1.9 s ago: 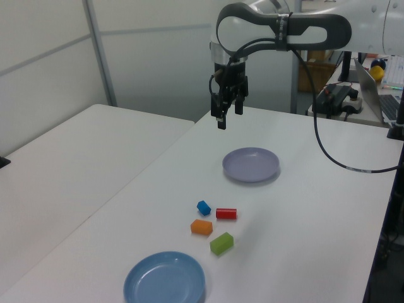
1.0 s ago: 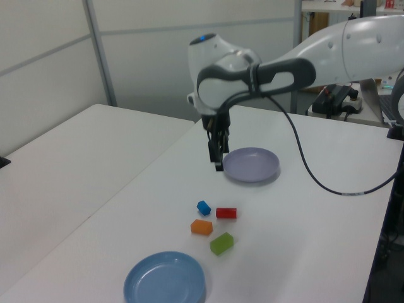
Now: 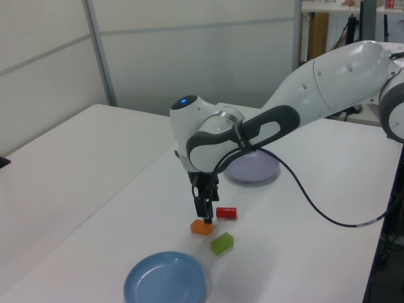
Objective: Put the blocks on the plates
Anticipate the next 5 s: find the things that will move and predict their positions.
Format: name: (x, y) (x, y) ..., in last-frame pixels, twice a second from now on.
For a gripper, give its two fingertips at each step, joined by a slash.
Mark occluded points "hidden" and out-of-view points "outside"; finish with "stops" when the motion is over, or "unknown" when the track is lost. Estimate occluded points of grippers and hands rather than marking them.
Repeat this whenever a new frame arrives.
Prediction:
orange block: (201, 227) (202, 228) (202, 227) (198, 230) (181, 250) (167, 268) (161, 276) stops
gripper: (216, 201)/(209, 221) (209, 214)/(201, 232) (207, 221)/(201, 233) (204, 219)/(200, 227) (182, 233)/(178, 242) (168, 264)/(165, 274) (166, 262)/(159, 284) (187, 223)/(192, 246) (211, 211)/(226, 229) (216, 215)/(234, 229) (217, 235)/(232, 248)

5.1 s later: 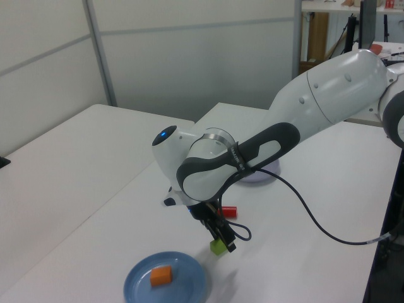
orange block: (161, 276) (161, 276) (161, 276) (161, 276) (161, 276) (161, 275) (162, 271) stops
green block: (222, 244) (227, 246) (227, 245) (230, 242) (200, 265) (170, 290) (163, 294) stops
gripper: (218, 237)/(232, 249) (217, 240)/(232, 253) (220, 243)/(230, 252) (222, 243)/(228, 248) (198, 246)/(202, 254) (159, 292)/outside (159, 279)/(154, 299) (177, 212)/(161, 234) (212, 188)/(190, 201) (216, 204)/(196, 215) (214, 205)/(204, 211)

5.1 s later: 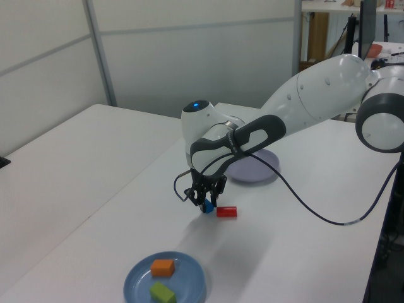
blue block: (207, 206) (222, 176) (244, 151) (252, 156) stops
red cylinder block: (227, 211) (227, 211) (227, 212) (227, 211) (227, 212) (227, 211) (227, 211) (227, 208) (228, 198) (242, 170) (249, 164)
gripper: (214, 206)/(204, 211) (223, 174)/(214, 179) (254, 146)/(250, 152) (256, 153)/(252, 160) (256, 150)/(249, 164) (246, 167)/(244, 182) (226, 201)/(226, 218) (226, 207)/(225, 217) (228, 200)/(227, 206) (245, 160)/(243, 166) (249, 161)/(246, 166)

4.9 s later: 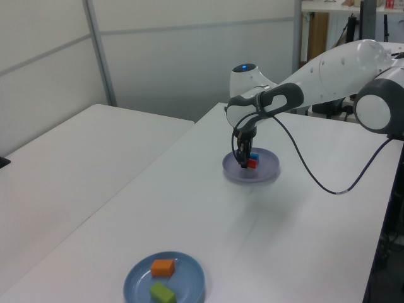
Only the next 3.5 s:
gripper: (247, 161)/(245, 166) (250, 159)/(247, 167) (234, 164)/(224, 179) (223, 159)/(207, 174) (252, 132)/(228, 147) (250, 129)/(230, 146) (234, 128)/(215, 145) (233, 117)/(214, 133)

